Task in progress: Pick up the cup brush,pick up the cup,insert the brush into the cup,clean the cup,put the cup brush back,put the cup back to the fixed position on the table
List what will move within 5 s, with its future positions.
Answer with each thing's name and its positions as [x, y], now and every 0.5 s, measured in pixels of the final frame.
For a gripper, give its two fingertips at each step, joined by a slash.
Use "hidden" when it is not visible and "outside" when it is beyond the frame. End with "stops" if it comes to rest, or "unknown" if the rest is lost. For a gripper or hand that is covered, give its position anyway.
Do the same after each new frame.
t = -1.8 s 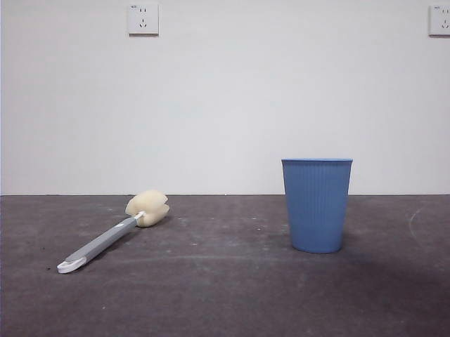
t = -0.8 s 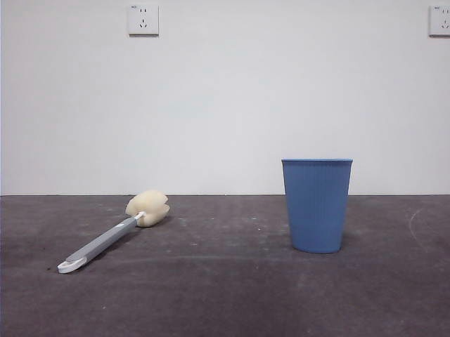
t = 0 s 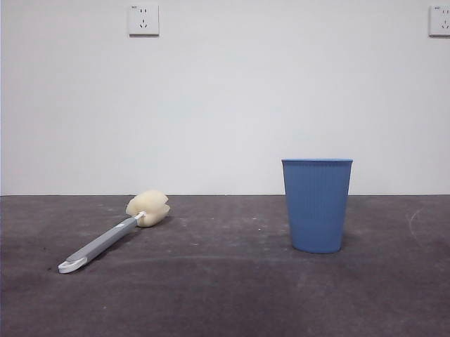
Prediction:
sponge cup brush with gray handle: [120, 230] [120, 230] [120, 230] [120, 230] [120, 230] [122, 230] [129, 198] [125, 126] [106, 65] stops
left gripper: outside [27, 100]/[70, 98] [60, 209]/[129, 212] [59, 234]/[132, 241] [58, 248]/[123, 255] [73, 254]/[107, 259] [86, 219]/[105, 224] [73, 148]/[93, 149] [42, 90]/[61, 88] [37, 89]/[53, 86] [37, 89]/[53, 86]
right gripper: outside outside outside outside outside outside outside outside [366, 143]/[428, 187] [331, 215]/[393, 235] [296, 232]/[351, 236]

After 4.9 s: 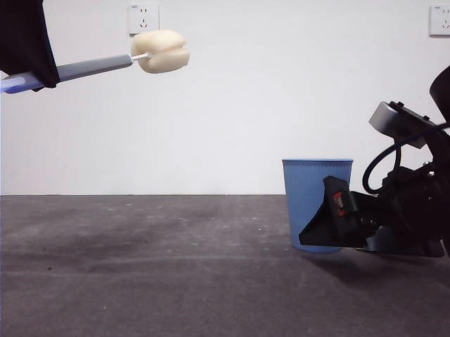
sponge cup brush with gray handle: [104, 65] [104, 65] [103, 69] [111, 92] [138, 137] [158, 169] [171, 203] [144, 219] [145, 203] [177, 215] [101, 180]
blue ribbed plastic cup: [316, 204] [317, 204] [321, 200] [337, 189] [374, 172] [371, 173] [325, 192] [306, 197] [308, 196] [301, 193] [310, 179]
left gripper: [37, 89]/[53, 86] [37, 89]/[53, 86] [29, 93]/[45, 90] [14, 114]/[28, 113] [6, 152]/[13, 155] [32, 184]/[36, 189] [56, 219]/[60, 226] [13, 243]/[14, 250] [9, 225]/[10, 231] [72, 240]/[75, 247] [0, 201]/[0, 207]
right gripper: [300, 240]/[356, 244] [286, 218]/[337, 220] [289, 223]/[335, 224] [319, 221]/[354, 219] [389, 216]/[393, 203] [411, 220]/[395, 205] [371, 237]/[353, 219] [355, 241]/[337, 222] [356, 240]/[338, 221] [349, 236]/[332, 217] [346, 227]/[335, 209]

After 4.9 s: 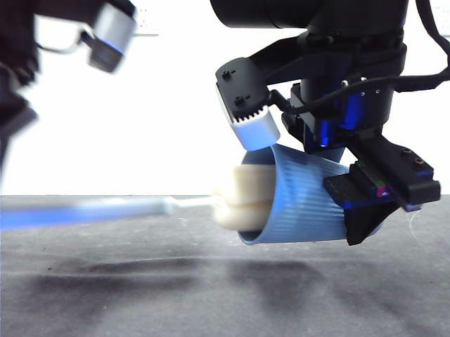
sponge cup brush with gray handle: [118, 209] [61, 111] [117, 162] [126, 210] [128, 230] stops
blue ribbed plastic cup: [307, 197] [315, 132] [325, 0] [320, 0] [316, 0] [296, 3] [270, 134] [278, 192] [278, 200] [278, 204] [278, 205]
left gripper: [0, 232]/[0, 240] [1, 126]/[2, 129] [72, 194]/[94, 194] [85, 240]/[105, 243] [89, 256]/[114, 256] [80, 224]/[133, 209] [32, 69]/[79, 35] [15, 60]/[63, 23] stops
right gripper: [353, 244]/[336, 224] [327, 184]/[334, 170] [306, 0]/[348, 0] [301, 0]/[344, 0] [296, 0]/[339, 0] [271, 3]/[316, 3] [241, 169]/[290, 163] [250, 220]/[297, 215] [251, 232]/[299, 225] [248, 246]/[308, 238] [279, 215]/[351, 218]

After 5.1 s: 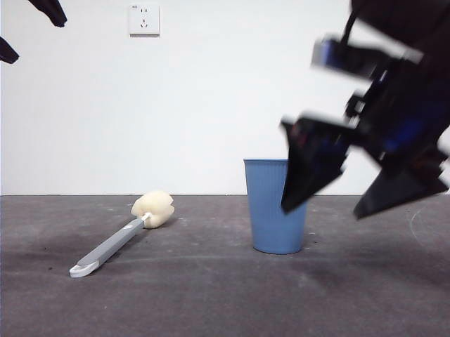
left gripper: [15, 60]/[62, 25] [0, 71]/[40, 40] [0, 76]/[25, 47] [0, 77]/[24, 49] [0, 75]/[27, 47] outside outside outside outside outside outside
right gripper: [284, 211]/[356, 215] [384, 38]/[447, 88] outside outside outside outside outside outside outside outside outside

